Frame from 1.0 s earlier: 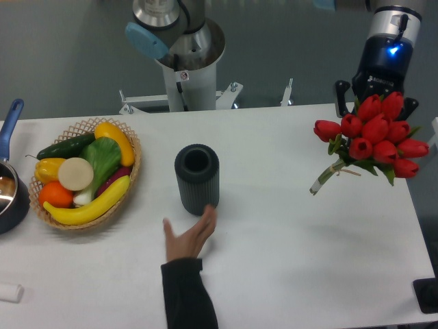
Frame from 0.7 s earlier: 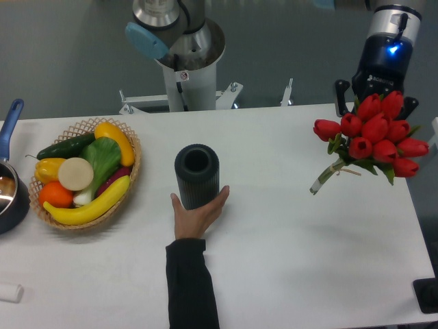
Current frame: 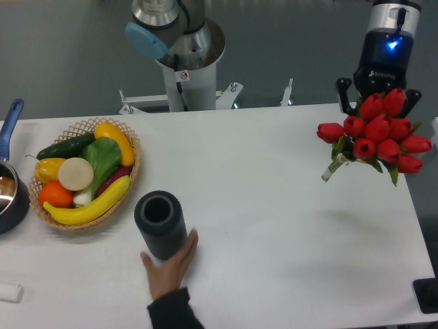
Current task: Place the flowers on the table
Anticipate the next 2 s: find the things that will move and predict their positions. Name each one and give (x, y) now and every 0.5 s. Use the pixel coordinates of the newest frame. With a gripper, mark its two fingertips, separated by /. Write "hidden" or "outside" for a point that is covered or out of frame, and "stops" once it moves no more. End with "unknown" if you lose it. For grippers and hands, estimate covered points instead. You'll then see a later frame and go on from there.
red tulip bouquet: (374, 136) (351, 162) (320, 193) (302, 222) (292, 237)
gripper: (375, 144)/(352, 140) (359, 157)/(338, 154) (334, 178)/(318, 175) (313, 205)/(298, 199) (321, 222)/(293, 209)

